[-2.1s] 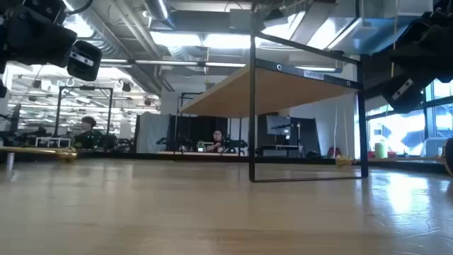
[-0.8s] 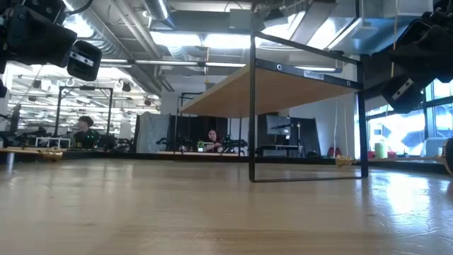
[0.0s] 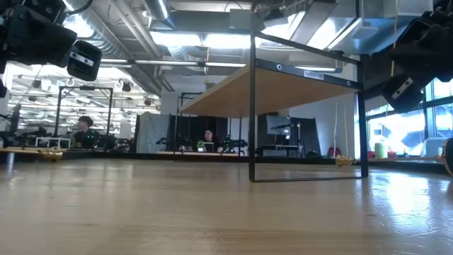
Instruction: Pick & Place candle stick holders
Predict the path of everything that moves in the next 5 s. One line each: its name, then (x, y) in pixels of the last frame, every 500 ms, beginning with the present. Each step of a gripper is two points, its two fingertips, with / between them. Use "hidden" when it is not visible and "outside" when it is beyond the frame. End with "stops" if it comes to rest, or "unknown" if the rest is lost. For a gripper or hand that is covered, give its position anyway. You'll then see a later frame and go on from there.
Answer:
wooden shelf with black metal frame: (265, 96) (265, 96) (265, 96) (265, 96) (265, 96) (265, 96) (265, 96) (265, 96) (256, 96) (246, 96) (215, 94)
robot's left gripper: (73, 36)/(72, 35) (73, 36)/(72, 36) (104, 53)/(103, 53) (117, 29)/(116, 29) (122, 15)/(122, 15) outside outside outside outside outside outside
robot's right gripper: (390, 54)/(390, 54) (389, 19)/(389, 19) (364, 20)/(364, 20) (368, 5)/(368, 5) outside outside outside outside (281, 47)/(281, 47) (252, 62)/(252, 62) (226, 54)/(226, 54)

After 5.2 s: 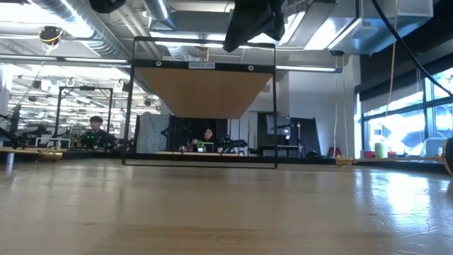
wooden shelf with black metal frame: (203, 94) (201, 98) (201, 98) (201, 98) (207, 99) (217, 100) (227, 100) (232, 101) (239, 101) stops
robot's left gripper: outside outside outside (126, 74)/(126, 74) (153, 96)/(153, 96) (167, 112)/(167, 112) (187, 112)/(187, 112) (185, 114)/(185, 114) (194, 107)/(194, 107) (175, 96)/(175, 96) (156, 48)/(156, 48)
robot's right gripper: (226, 54)/(226, 54) (226, 55)/(226, 55) outside outside (296, 21)/(296, 21) (296, 11)/(297, 11) (300, 3)/(300, 3) outside outside outside (290, 31)/(290, 31)

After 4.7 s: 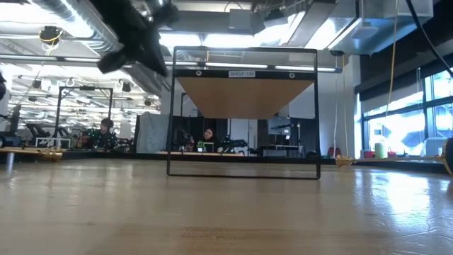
robot's left gripper: (166, 74)/(166, 74) (153, 42)/(153, 42) (147, 41)/(147, 41) (146, 41)/(146, 41) (149, 27)/(149, 27) outside outside outside outside outside outside
robot's right gripper: outside (284, 46)/(284, 46) (285, 59)/(285, 59) (290, 57)/(290, 57) outside outside outside outside outside outside (446, 29)/(449, 39)

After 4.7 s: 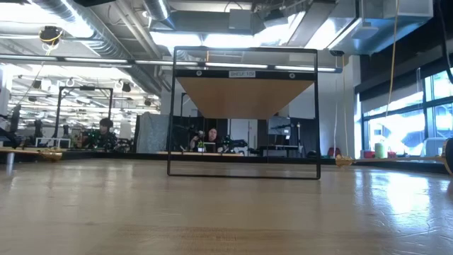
robot's right gripper: outside outside/(435, 43) outside outside outside outside outside outside outside outside outside

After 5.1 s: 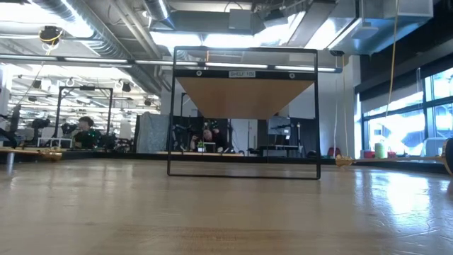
pink candlestick holder: hidden hidden hidden hidden hidden hidden (406, 26) (312, 25) (265, 63) (256, 69) (258, 76)
robot's right gripper: outside outside outside outside outside outside (397, 7)/(392, 33) (291, 25)/(305, 42) (249, 64)/(263, 78) (246, 76)/(256, 83) (248, 80)/(258, 86)

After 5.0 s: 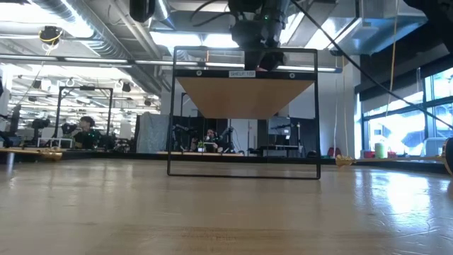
robot's right gripper: (248, 80)/(258, 86) (248, 80)/(258, 86) (249, 80)/(259, 87) (246, 85)/(256, 91) (243, 86)/(253, 93) (241, 86)/(254, 93) (240, 85)/(253, 93) (233, 75)/(248, 83) (221, 26)/(235, 43) outside/(271, 20) outside

